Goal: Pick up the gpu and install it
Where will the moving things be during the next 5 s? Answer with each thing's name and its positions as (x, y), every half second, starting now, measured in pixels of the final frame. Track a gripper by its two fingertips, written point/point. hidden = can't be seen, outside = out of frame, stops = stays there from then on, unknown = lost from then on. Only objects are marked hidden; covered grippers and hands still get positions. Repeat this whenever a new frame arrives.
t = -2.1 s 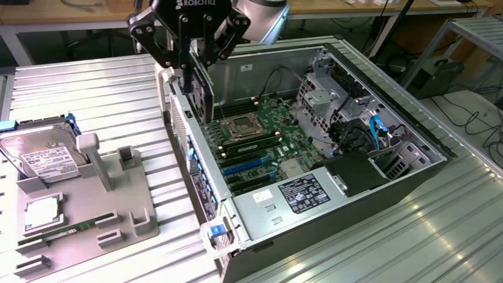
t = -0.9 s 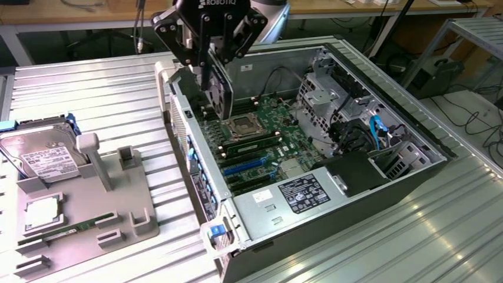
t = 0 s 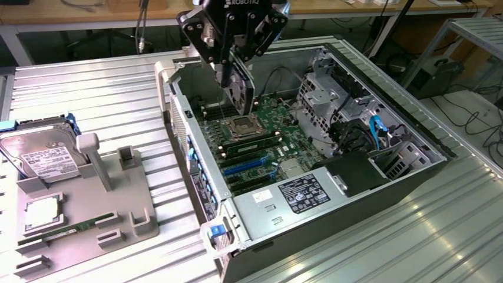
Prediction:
graphics card with fan: (235, 79) (244, 77) (256, 75) (268, 72) (281, 70) (293, 67) (305, 65) (314, 63) (321, 60) stops
gripper: (236, 80)/(225, 82) (247, 78)/(235, 80) (258, 77)/(247, 79) (269, 75)/(259, 77) (281, 73)/(271, 75) (294, 71)/(285, 73) (304, 70)/(295, 71) (315, 68)/(306, 70) (324, 67)/(316, 68) stops

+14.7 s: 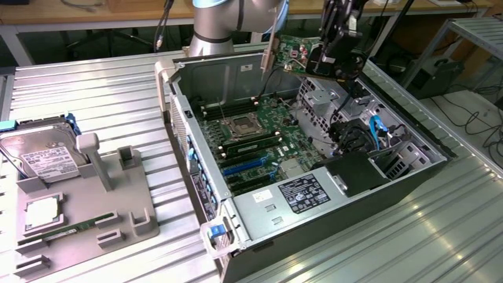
graphics card with fan: (314, 57) (313, 58) (312, 58) (312, 58) (311, 59) (310, 59) (309, 59) (308, 60) stops
gripper: (319, 64)/(321, 70) (319, 64)/(321, 70) (318, 64)/(322, 70) (318, 64)/(322, 70) (317, 64)/(322, 70) (316, 64)/(322, 70) (314, 64)/(320, 71) (312, 65)/(317, 71) (310, 65)/(316, 72) stops

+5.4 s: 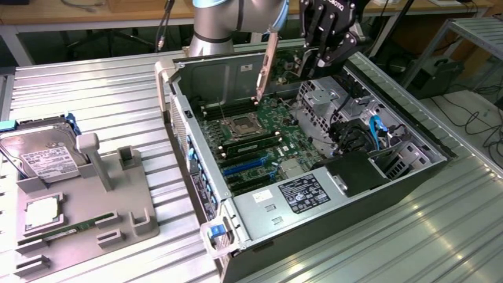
graphics card with fan: (304, 62) (303, 63) (302, 64) (302, 65) (301, 66) (301, 67) (300, 68) (299, 69) (299, 71) (298, 73) (297, 75)
gripper: (307, 68)/(313, 74) (306, 69)/(312, 75) (305, 70)/(311, 77) (304, 71)/(311, 77) (304, 71)/(310, 78) (303, 73)/(310, 79) (303, 74)/(309, 80) (303, 75)/(309, 81) stops

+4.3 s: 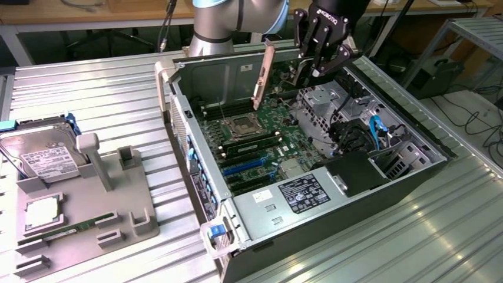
graphics card with fan: (299, 72) (298, 74) (296, 77) (295, 80) (294, 83) (292, 86) (290, 89) (288, 93) (282, 97) (276, 102) (273, 106)
gripper: (302, 77)/(308, 83) (301, 78)/(307, 84) (300, 79)/(306, 85) (299, 83)/(305, 89) (297, 86)/(303, 93) (295, 91)/(301, 97) (294, 94)/(299, 100) (292, 97)/(297, 103) (284, 102)/(289, 108) (280, 106)/(285, 112) (279, 109)/(283, 116)

